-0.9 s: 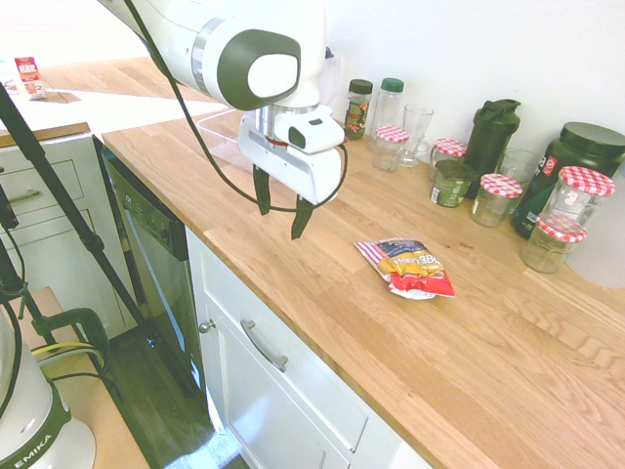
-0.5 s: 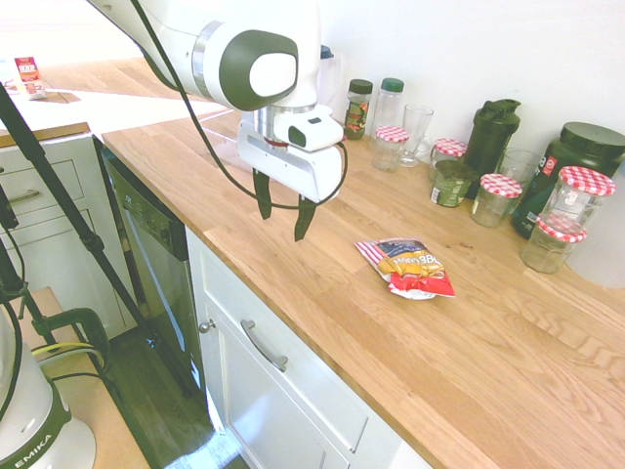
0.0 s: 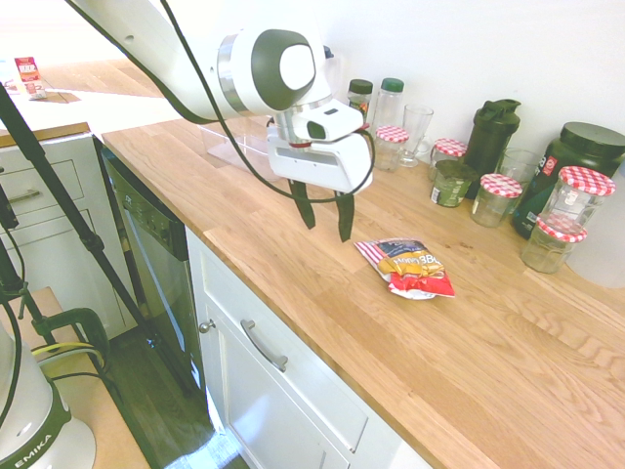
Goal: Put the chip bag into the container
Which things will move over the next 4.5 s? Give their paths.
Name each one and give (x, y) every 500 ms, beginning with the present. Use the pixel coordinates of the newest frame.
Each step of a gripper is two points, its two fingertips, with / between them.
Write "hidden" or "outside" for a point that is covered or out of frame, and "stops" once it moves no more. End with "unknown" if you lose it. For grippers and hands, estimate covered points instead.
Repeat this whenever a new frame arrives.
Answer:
chip bag: (406, 269) (406, 269) (407, 269) (407, 269) (408, 268) (413, 270) (413, 264) (387, 224) (313, 148) (257, 121)
gripper: (344, 235)/(312, 222) (400, 244)/(365, 234) (422, 248)/(386, 239) (415, 252)/(380, 241) (417, 257)/(385, 245) (410, 254)/(398, 250) (405, 255)/(404, 254) (385, 196)/(385, 196) (290, 109)/(290, 109) (248, 104)/(248, 104)

